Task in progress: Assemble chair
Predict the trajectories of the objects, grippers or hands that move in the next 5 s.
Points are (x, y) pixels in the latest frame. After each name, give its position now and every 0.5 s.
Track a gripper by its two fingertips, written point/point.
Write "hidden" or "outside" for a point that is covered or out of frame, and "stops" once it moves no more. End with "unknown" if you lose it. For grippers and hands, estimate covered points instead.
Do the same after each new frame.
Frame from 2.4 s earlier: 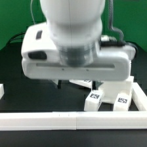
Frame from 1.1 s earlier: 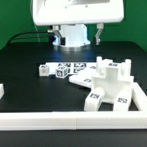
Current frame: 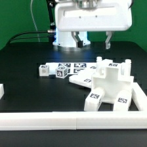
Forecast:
white chair backrest: (100, 73) (100, 73) (100, 73) (102, 74) (103, 72) (103, 70) (95, 64) (91, 62) (85, 60) (74, 56) (62, 52)
gripper: (83, 49)/(104, 50) (87, 59)/(106, 61) (87, 60)/(103, 64) (90, 67)/(106, 71) (94, 68)/(103, 70) (95, 68)/(102, 70) (89, 56)/(97, 57) (79, 59)/(87, 59) (62, 58)/(70, 57) (61, 58)/(67, 56) (53, 54)/(56, 51)

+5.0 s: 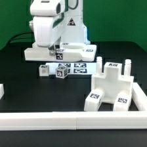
white chair backrest: (62, 52) (54, 55) (45, 57) (38, 59) (36, 67) (36, 79) (38, 91) (40, 93) stops
gripper: (53, 54)/(56, 51) (50, 58)/(48, 54) (49, 59)/(44, 56) (48, 63)/(40, 60) (48, 68)/(40, 64) (50, 83)/(42, 78) (49, 97)/(42, 92) (49, 99)/(35, 88) (35, 80)/(23, 67) (25, 81)/(26, 67) (15, 83)/(32, 71)

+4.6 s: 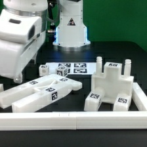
white chair backrest: (40, 93) (40, 93) (40, 93) (40, 93) (40, 93) (40, 93) (43, 94) (45, 81) (45, 64) (46, 48) (74, 47)
gripper: (21, 80)/(28, 67) (15, 83)/(33, 71) (15, 80)/(42, 77) (17, 79)/(42, 81) (33, 87)/(48, 97) (35, 95)/(51, 106) (40, 100)/(58, 110) (44, 102)/(51, 106) (39, 71)/(48, 73) (50, 55)/(61, 56) (83, 53)/(95, 54)

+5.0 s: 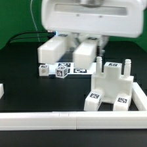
white chair backrest: (74, 47) (85, 48) (117, 45) (116, 51) (117, 52) (117, 52) (115, 52) (111, 54) (108, 57) (109, 55) (109, 54)
white chair seat with legs: (111, 86) (111, 86) (111, 86) (111, 87) (111, 87) (111, 87) (109, 87) (106, 88) (104, 88) stops
gripper: (83, 53)/(95, 54) (95, 54)/(108, 56) (126, 52)/(139, 52) (124, 58)/(136, 59) (126, 59)/(139, 60) (126, 57)/(139, 57) (125, 59)/(138, 59) (114, 59)/(127, 60) (119, 63)/(132, 63) (118, 59)/(131, 60) (119, 61)/(132, 61)

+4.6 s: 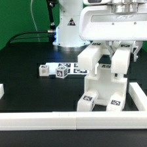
white chair backrest: (109, 54) (109, 53) (110, 53) (108, 55) (106, 59) (102, 60) (99, 60) (98, 63) (98, 71) stops
white chair seat with legs: (104, 88) (104, 88) (104, 88) (103, 88) (102, 88) (99, 89) (97, 89) stops
gripper: (118, 60)/(131, 60) (120, 61)/(133, 61) (120, 59)/(133, 59) (116, 59)/(128, 59) (114, 65)/(126, 66) (113, 67)/(130, 67) (108, 66)/(137, 67) (107, 66)/(136, 66) (106, 67)/(136, 67) (106, 66)/(136, 65) (101, 52)/(131, 50)

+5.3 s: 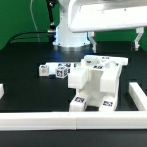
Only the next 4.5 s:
gripper: (101, 52)/(131, 50) (72, 48)/(100, 46) (63, 50)/(89, 49) (46, 48)/(71, 46) (36, 53)/(57, 52) (36, 57)/(55, 58) (39, 62)/(57, 65) (52, 63)/(68, 68) (51, 66)/(67, 71) (55, 68)/(71, 73)

